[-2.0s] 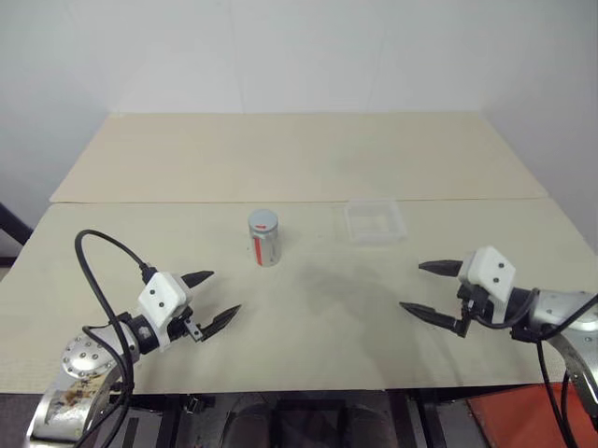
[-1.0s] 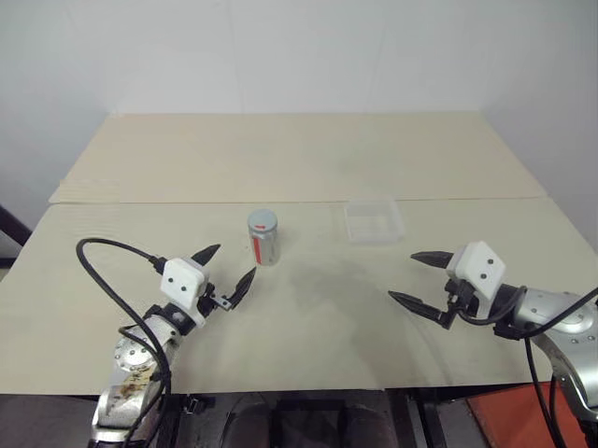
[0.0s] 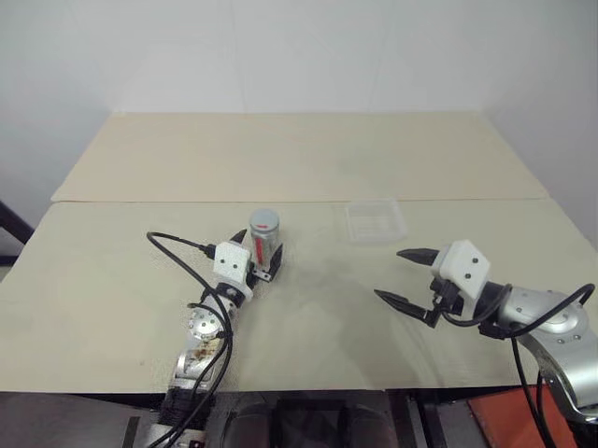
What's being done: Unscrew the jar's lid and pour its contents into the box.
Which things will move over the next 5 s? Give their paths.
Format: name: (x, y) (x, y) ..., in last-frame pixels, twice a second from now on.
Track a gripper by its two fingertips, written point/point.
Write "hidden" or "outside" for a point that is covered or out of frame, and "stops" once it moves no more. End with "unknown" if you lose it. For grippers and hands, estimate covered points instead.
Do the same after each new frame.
silver can-shaped jar with red stripe: (265, 241) (264, 240) (268, 240) (274, 240) (291, 244) (297, 248) (300, 252) (304, 258) (308, 262) (312, 261) (306, 254)
gray round lid with red mark: (264, 220) (262, 220) (266, 220) (273, 221) (289, 224) (296, 228) (299, 233) (303, 239) (306, 245) (310, 245) (307, 235)
left gripper: (247, 229)/(282, 243) (247, 230)/(280, 237) (252, 230)/(281, 233) (259, 230)/(290, 235) (276, 236)/(307, 242) (283, 240)/(315, 247) (287, 244)/(318, 255) (292, 248)/(321, 265) (296, 253)/(328, 269) (300, 252)/(330, 271) (293, 245)/(320, 259)
right gripper: (396, 253)/(374, 290) (396, 254)/(373, 290) (387, 249)/(362, 284) (339, 220)/(309, 252) (310, 209)/(279, 241) (303, 206)/(272, 236) (299, 212)/(276, 241) (293, 220)/(284, 252) (285, 231)/(300, 264) (305, 219)/(307, 270) (327, 197)/(294, 231)

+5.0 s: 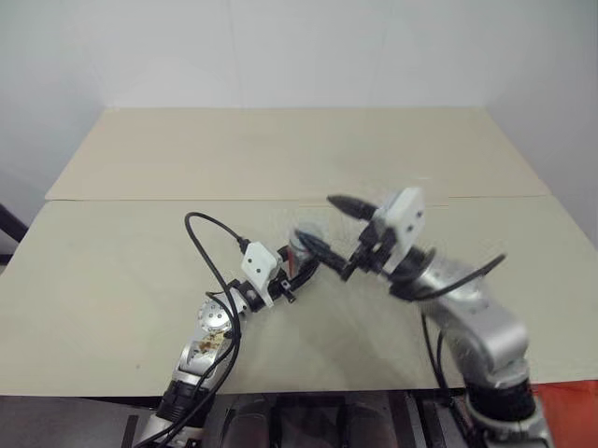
silver can-shaped jar with red stripe: (306, 254) (306, 251) (304, 254) (304, 255) (305, 256) (305, 256) (305, 256) (309, 262) (317, 274) (319, 273) (315, 267)
gray round lid with red mark: (307, 235) (306, 233) (305, 236) (306, 237) (307, 238) (307, 237) (307, 238) (311, 244) (320, 258) (322, 258) (318, 251)
left gripper: (293, 245)/(320, 259) (293, 242)/(321, 254) (292, 245)/(320, 257) (292, 245)/(320, 259) (293, 245)/(320, 260) (293, 245)/(320, 261) (293, 245)/(320, 261) (297, 251)/(324, 268) (308, 263)/(335, 283) (309, 261)/(337, 284) (305, 254)/(334, 273)
right gripper: (327, 197)/(294, 231) (320, 210)/(283, 233) (318, 214)/(282, 236) (319, 212)/(284, 235) (320, 210)/(285, 233) (315, 215)/(285, 237) (313, 219)/(286, 238) (309, 225)/(290, 251) (305, 241)/(310, 274) (308, 242)/(313, 284) (328, 215)/(317, 260)

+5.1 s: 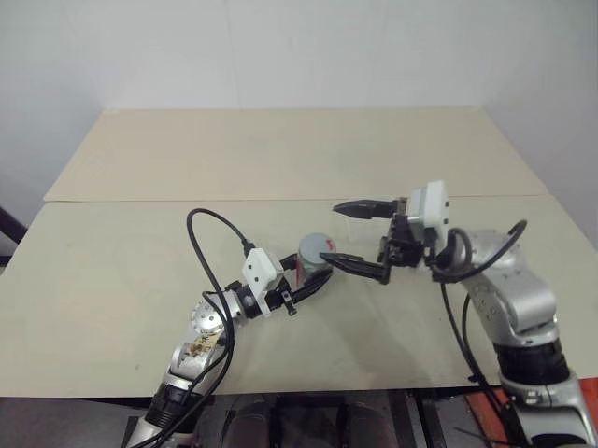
gray round lid with red mark: (317, 249) (318, 245) (316, 242) (313, 240) (309, 239) (310, 241) (311, 243) stops
right gripper: (333, 208)/(319, 254) (320, 212)/(290, 245) (329, 216)/(298, 248) (340, 219)/(308, 250) (351, 222)/(319, 253) (348, 226)/(317, 257) (330, 226)/(300, 259) (322, 220)/(293, 254) (339, 226)/(310, 259) (364, 228)/(334, 260) (338, 228)/(311, 264)

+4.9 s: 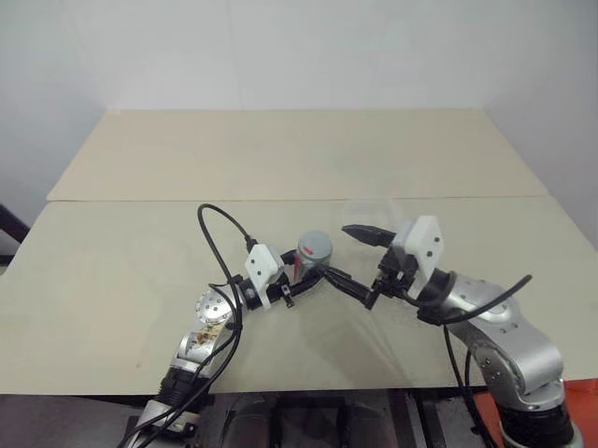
silver can-shaped jar with red stripe: (312, 260) (312, 262) (313, 263) (313, 263) (313, 263) (309, 261) (310, 252) (306, 219) (334, 192) (375, 192) (364, 182)
gray round lid with red mark: (315, 245) (314, 249) (315, 250) (315, 249) (313, 245) (377, 241) (400, 295) (404, 300) (409, 302) stops
left gripper: (302, 250)/(328, 268) (302, 252)/(327, 270) (303, 253)/(328, 271) (303, 253)/(328, 271) (303, 253)/(328, 272) (300, 250)/(327, 267) (300, 242)/(326, 259) (293, 212)/(320, 224) (322, 186)/(343, 198) (381, 186)/(391, 187) (364, 170)/(378, 186)
right gripper: (341, 228)/(315, 264) (325, 229)/(298, 262) (319, 231)/(295, 258) (316, 231)/(295, 257) (313, 227)/(293, 251) (378, 225)/(355, 245) (407, 283)/(382, 297) (418, 271)/(384, 288) (432, 232)/(390, 254) (447, 233)/(401, 252) (450, 241)/(404, 259)

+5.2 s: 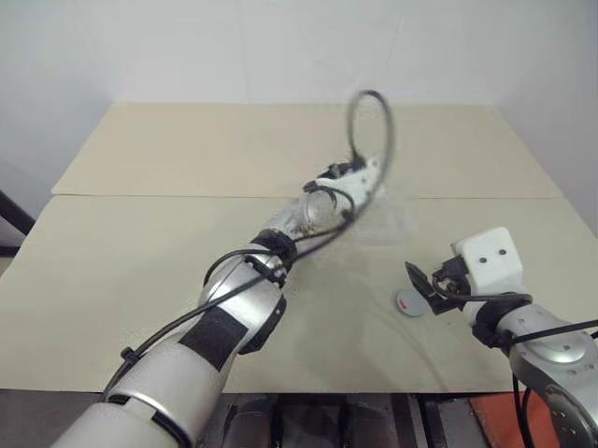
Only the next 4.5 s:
silver can-shaped jar with red stripe: (360, 178) (356, 171) (370, 171) (356, 165) (322, 170) (301, 199) (293, 219) stops
left gripper: (358, 163)/(373, 185) (354, 166)/(369, 175) (378, 170)/(387, 167) (359, 157)/(372, 166) (312, 161)/(334, 177) (287, 195)/(314, 202) (276, 217)/(305, 225) (263, 231)/(294, 249) (225, 247)/(258, 273) (191, 248)/(225, 275)
right gripper: (451, 245)/(406, 261) (448, 248)/(402, 263) (447, 250)/(400, 264) (446, 252)/(400, 266) (438, 250)/(394, 264) (426, 247)/(385, 263) (418, 246)/(379, 264) (413, 246)/(376, 267) (428, 252)/(399, 282) (458, 260)/(437, 300)

